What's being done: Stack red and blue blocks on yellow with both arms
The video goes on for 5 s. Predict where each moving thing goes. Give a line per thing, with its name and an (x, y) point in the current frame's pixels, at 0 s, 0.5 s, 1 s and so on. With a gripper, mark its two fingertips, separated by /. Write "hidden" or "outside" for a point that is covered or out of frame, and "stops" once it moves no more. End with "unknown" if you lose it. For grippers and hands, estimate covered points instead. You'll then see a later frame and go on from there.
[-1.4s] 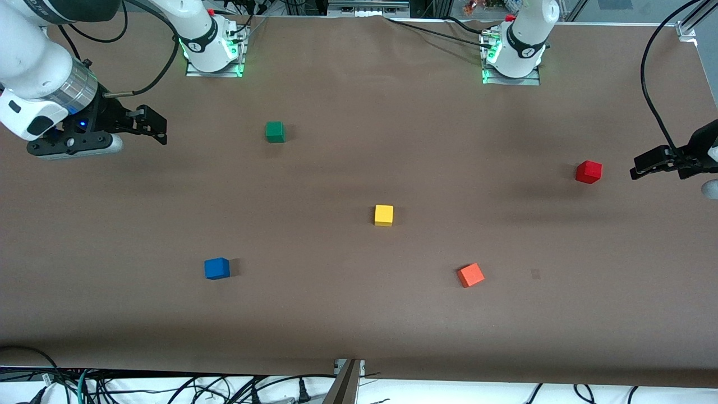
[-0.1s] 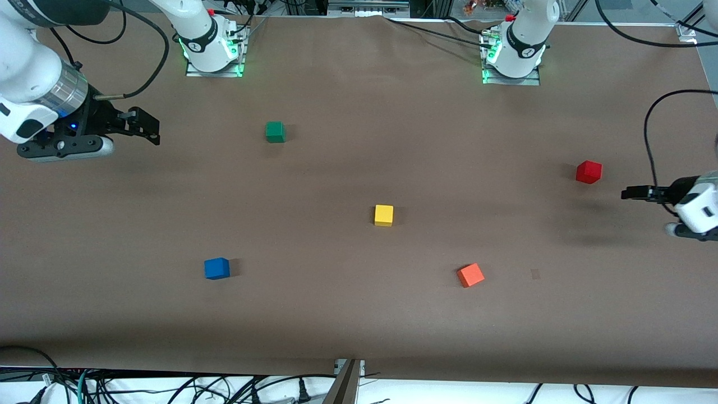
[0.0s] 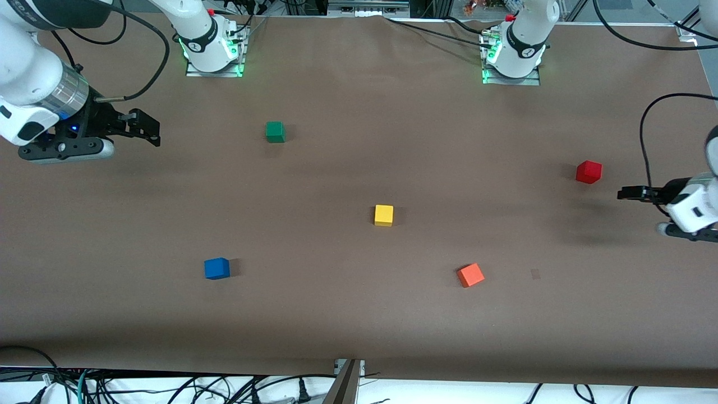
red block: (588, 172) (588, 172) (588, 172) (588, 172) (588, 175) (564, 190) (477, 208) hidden hidden (387, 213) (387, 213)
blue block: (218, 268) (218, 268) (218, 268) (218, 268) (218, 268) (218, 268) (218, 268) hidden (224, 244) (238, 240) (258, 233)
robot's left gripper: (620, 195)/(654, 199) (590, 183)/(619, 189) (582, 167)/(610, 176) (580, 164)/(608, 174) (580, 163)/(601, 170) (572, 184)/(590, 190) (479, 201)/(499, 204) (393, 209)/(412, 210) (379, 211)/(397, 211) stops
robot's right gripper: (113, 147)/(156, 144) (117, 153)/(159, 150) (121, 158)/(162, 154) (136, 194)/(174, 191) (172, 246)/(204, 244) (195, 278)/(226, 276) (202, 281)/(225, 278) (205, 274)/(223, 272) (202, 258)/(222, 255) (227, 249)/(247, 249) (245, 243)/(265, 243)

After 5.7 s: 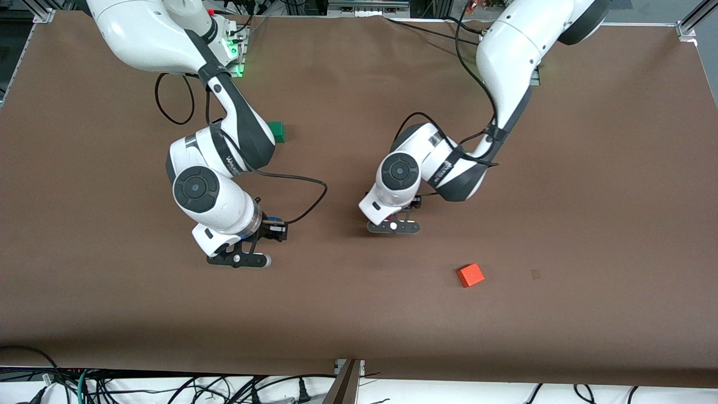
blue block: (274, 227) hidden (360, 204) hidden hidden hidden hidden hidden (389, 203) stops
robot's left gripper: (377, 204)/(404, 205) (447, 241)/(484, 235) (558, 242)/(601, 234) (598, 211)/(643, 203) (635, 198)/(682, 194) (612, 176)/(658, 173) (606, 171)/(650, 167) stops
robot's right gripper: (258, 237)/(278, 239) (287, 228)/(306, 230) (342, 215)/(362, 218) (375, 207)/(394, 209) (379, 212)/(398, 214) (379, 213)/(398, 214) (378, 214)/(398, 214) (371, 211)/(403, 213) (339, 199)/(376, 205) (259, 171)/(300, 178) (149, 144)/(192, 145)

